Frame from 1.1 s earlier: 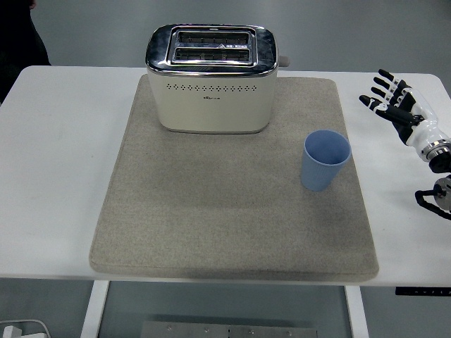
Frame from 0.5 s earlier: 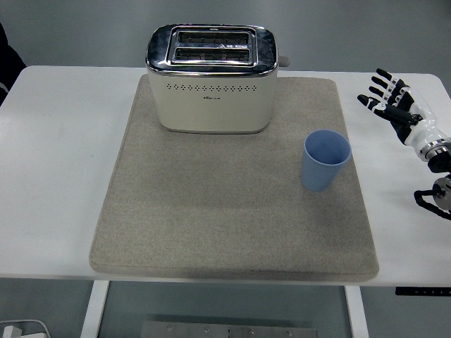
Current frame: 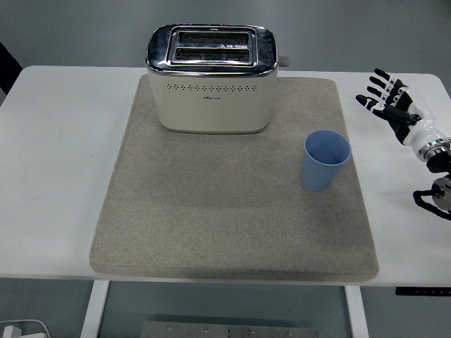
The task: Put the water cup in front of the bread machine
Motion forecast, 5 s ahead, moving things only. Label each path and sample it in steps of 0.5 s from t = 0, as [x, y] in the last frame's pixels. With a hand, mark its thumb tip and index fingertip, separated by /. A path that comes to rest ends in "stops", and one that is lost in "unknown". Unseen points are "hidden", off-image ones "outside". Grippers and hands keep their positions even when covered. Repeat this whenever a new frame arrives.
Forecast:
blue plastic cup: [325, 159] [325, 159] [325, 159] [325, 159] [325, 159] [325, 159] [325, 159] [324, 159] [322, 158] [320, 159] [316, 159]
black and white robot hand: [357, 97]/[375, 70] [359, 97]/[378, 70] [363, 95]/[381, 68] [368, 105]/[384, 72] [377, 138]/[387, 98] [375, 174]/[381, 128] [352, 180]/[357, 132] [334, 174]/[340, 126] [323, 173]/[327, 125] [316, 176]/[319, 127] [309, 177]/[310, 130]

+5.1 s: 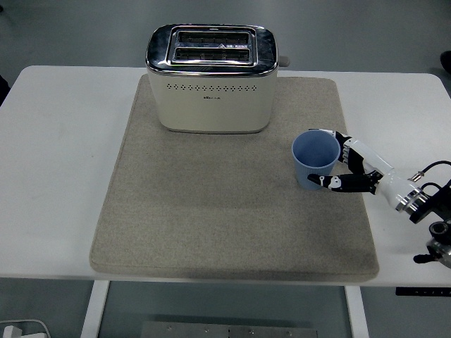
blue plastic cup: [315, 158] [316, 155] [309, 143] [274, 137] [232, 138] [211, 140] stops
black and white robot hand: [308, 177]/[309, 130] [310, 169]/[312, 128] [302, 157]/[306, 115] [268, 150]/[273, 107] [226, 151]/[231, 108] [204, 152]/[210, 111] [202, 151]/[206, 108] [202, 153]/[207, 106] [207, 155]/[212, 106] [230, 155]/[235, 107] [280, 145]/[288, 101]

